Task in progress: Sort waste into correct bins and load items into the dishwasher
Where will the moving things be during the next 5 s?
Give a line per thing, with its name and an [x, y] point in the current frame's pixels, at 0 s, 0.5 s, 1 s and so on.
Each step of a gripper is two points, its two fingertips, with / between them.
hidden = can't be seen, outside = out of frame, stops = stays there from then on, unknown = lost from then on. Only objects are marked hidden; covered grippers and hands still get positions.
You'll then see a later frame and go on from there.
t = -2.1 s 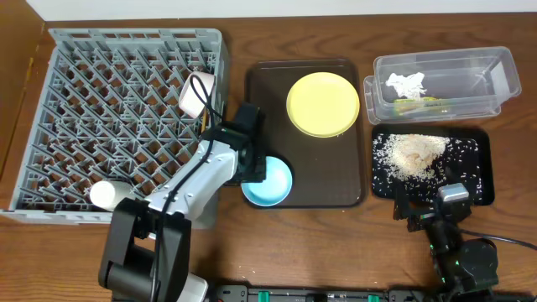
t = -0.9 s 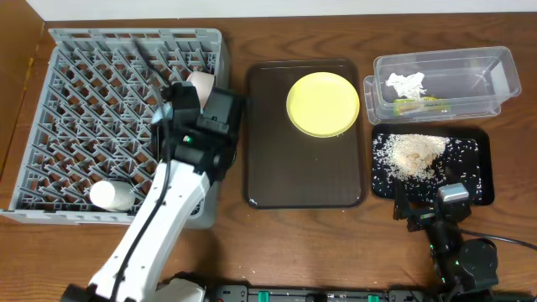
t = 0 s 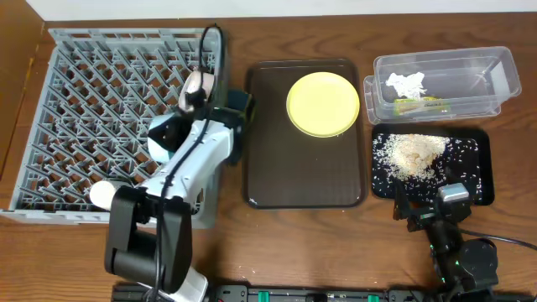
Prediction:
light blue bowl: [167, 138] [185, 138] hidden hidden hidden [192, 140] stops
yellow plate: [323, 104] [323, 104] [323, 104] [323, 104] [323, 104] [323, 104] [319, 107] [315, 110] [245, 105] [149, 100] [138, 110]
left gripper: [165, 134]/[157, 138] [198, 143]/[191, 148] [209, 145]/[195, 154] [206, 144]/[192, 153] [227, 138]/[214, 144] [289, 122]/[277, 121] [285, 118]/[276, 119] [282, 114]/[275, 117] [216, 112]/[210, 115] [126, 112]/[120, 115] [119, 120]/[112, 122]

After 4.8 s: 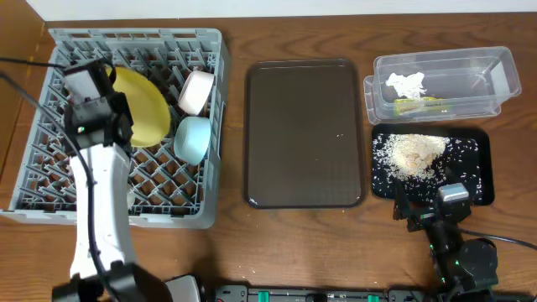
yellow plate: [137, 107] [140, 116] [138, 116] [136, 111] [134, 107] [134, 107] [126, 105] [125, 108] [133, 111] [142, 113] [145, 113]
left gripper: [118, 117]/[112, 119] [119, 125]/[112, 128] [109, 134]/[102, 141] [99, 126]/[90, 138] [103, 130]/[94, 142] [121, 136]/[116, 143] [116, 132]/[111, 138] [117, 131]/[111, 137] [155, 136]/[144, 141] [213, 146]/[193, 151] [224, 146]/[189, 152]

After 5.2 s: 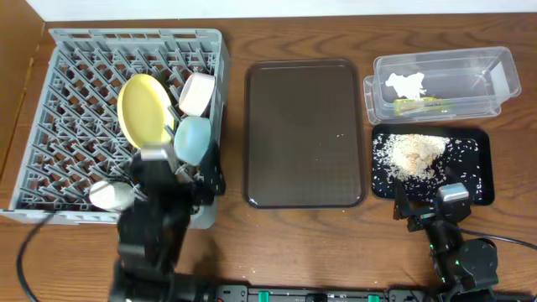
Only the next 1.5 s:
left gripper: [216, 144]/[174, 151] [223, 169]/[180, 171] stops

